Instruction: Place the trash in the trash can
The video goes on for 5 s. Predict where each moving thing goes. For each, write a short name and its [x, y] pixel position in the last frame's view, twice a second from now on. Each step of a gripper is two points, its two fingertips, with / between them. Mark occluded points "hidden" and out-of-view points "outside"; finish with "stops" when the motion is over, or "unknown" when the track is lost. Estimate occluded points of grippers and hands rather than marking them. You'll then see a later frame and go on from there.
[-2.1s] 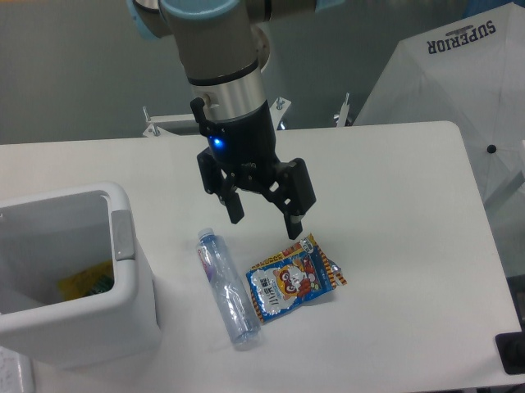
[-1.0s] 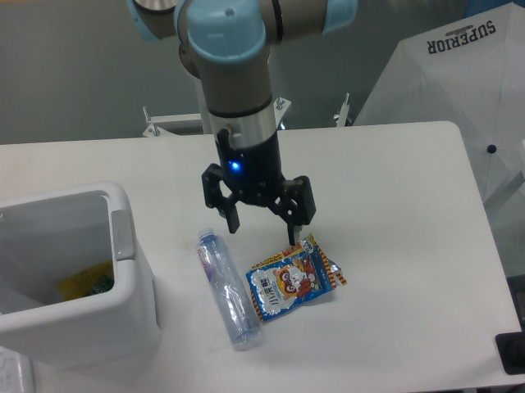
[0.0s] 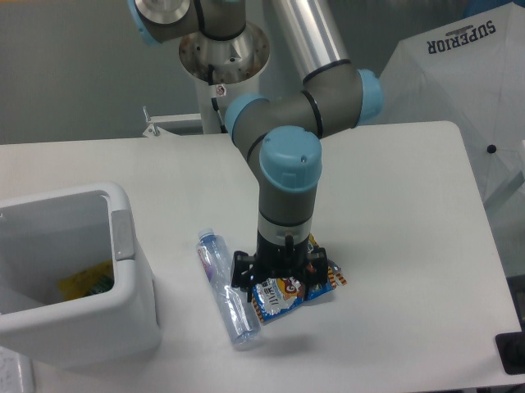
gripper: [304, 297]/[252, 300] [297, 309]/[249, 313] [282, 317]/[234, 323] [276, 319]/[229, 325] [271, 323]/[224, 328] [271, 323]/[225, 330] [267, 326]/[222, 335] [265, 326]/[223, 334] [262, 327]/[226, 334] stops

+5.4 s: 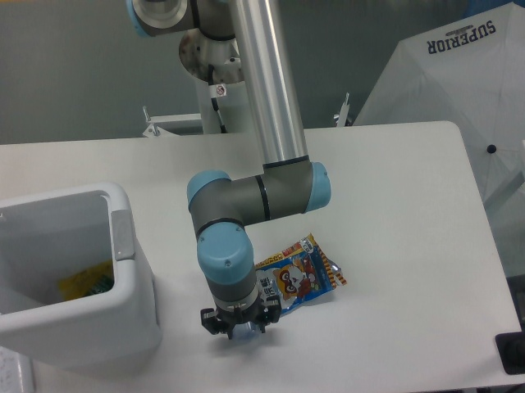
clear plastic bottle: [230, 289] [232, 291] [231, 295] [234, 309] [247, 321] [265, 323] [276, 322] [238, 301] [166, 276] [81, 275] [35, 283]
gripper: [261, 328]/[232, 334] [263, 329]/[235, 334] [263, 337]/[233, 343] [267, 354]/[233, 360] [291, 372]/[250, 378] [328, 376]/[279, 384] [332, 359]/[277, 367] [302, 336]/[245, 344] [215, 307]/[156, 307] [107, 312]/[46, 304] [48, 326]/outside

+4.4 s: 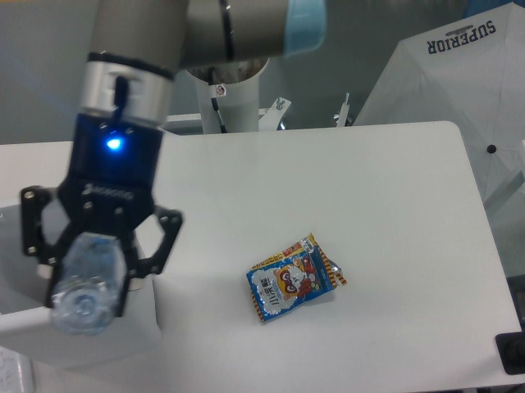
clear plastic bottle: [87, 274] [37, 284] [25, 273] [23, 263] [28, 262] [26, 267] stops
gripper: [125, 309]/[63, 302] [54, 327]/outside [36, 312]/outside [43, 289]/outside [44, 289]/outside [141, 281]/[62, 277] [295, 266]/[232, 279] [333, 267]/[278, 274] [332, 279]/[284, 285] [333, 271]/[288, 274] [345, 274]/[300, 278]

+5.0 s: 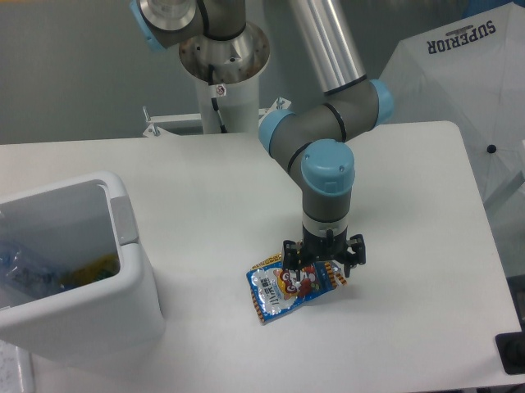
blue cartoon snack wrapper: [294, 278] [294, 278] [294, 278] [293, 280] [292, 281] [288, 278] [292, 285] [294, 297] [289, 322] [308, 337] [315, 308]
gripper: [345, 274]/[300, 278] [351, 275]/[307, 279] [341, 275]/[298, 279] [340, 276]/[298, 281] [333, 278]/[305, 281] [327, 278]/[310, 280] [323, 278]/[314, 279] [323, 285]/[319, 285] [312, 299]/[307, 299] [346, 310]/[340, 311] [357, 257]/[350, 257]

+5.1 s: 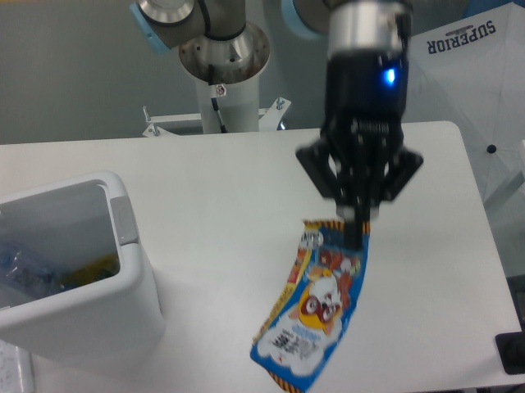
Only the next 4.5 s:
blue cartoon snack wrapper: [316, 305] [215, 242] [97, 227] [52, 197] [45, 196] [55, 211] [64, 227] [73, 243] [81, 258] [89, 273]
gripper: [357, 244]/[349, 243] [262, 164]/[254, 163] [106, 198]/[100, 196] [52, 157]/[48, 156] [28, 169]/[26, 167] [69, 196]/[67, 194] [88, 217]/[85, 215] [77, 240]/[71, 236] [90, 241]/[39, 213] [221, 239]/[148, 221]

